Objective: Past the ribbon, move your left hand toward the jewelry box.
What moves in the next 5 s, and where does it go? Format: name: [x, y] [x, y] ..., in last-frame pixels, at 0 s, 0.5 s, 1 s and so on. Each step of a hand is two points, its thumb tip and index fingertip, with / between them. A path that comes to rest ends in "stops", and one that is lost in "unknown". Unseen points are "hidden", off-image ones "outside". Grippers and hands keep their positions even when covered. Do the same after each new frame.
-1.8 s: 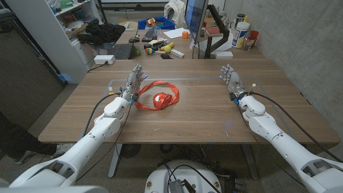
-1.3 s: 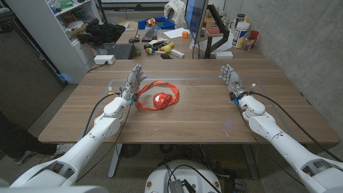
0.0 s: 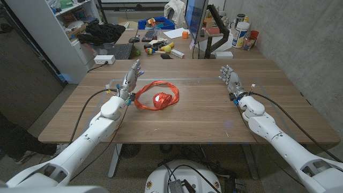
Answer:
left robot hand: [139, 66]/[139, 60] [140, 63]/[140, 57] [141, 60]/[141, 54] [143, 57]/[142, 51] [142, 57]/[141, 50] [140, 57]/[139, 49] [137, 58]/[136, 47] [135, 59]/[134, 47] [133, 60]/[130, 47] [130, 62]/[127, 48] [127, 64]/[124, 51]

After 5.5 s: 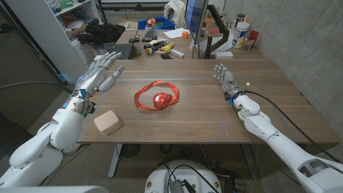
left robot hand: [123, 67]/[121, 54] [121, 72]/[118, 58] [118, 76]/[115, 62] [115, 79]/[113, 67] [113, 82]/[111, 70] [111, 85]/[109, 74] [110, 87]/[108, 77] [110, 90]/[108, 80] [111, 93]/[110, 83] [112, 95]/[111, 86] [113, 97]/[111, 88]

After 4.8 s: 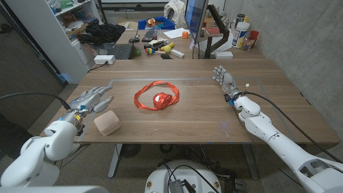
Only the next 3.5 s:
left robot hand: [113, 96]/[111, 87] [113, 98]/[111, 89] [112, 99]/[111, 91] [112, 101]/[111, 93] [112, 103]/[111, 95] [112, 105]/[111, 98] [111, 107]/[111, 100] [110, 109]/[110, 101]

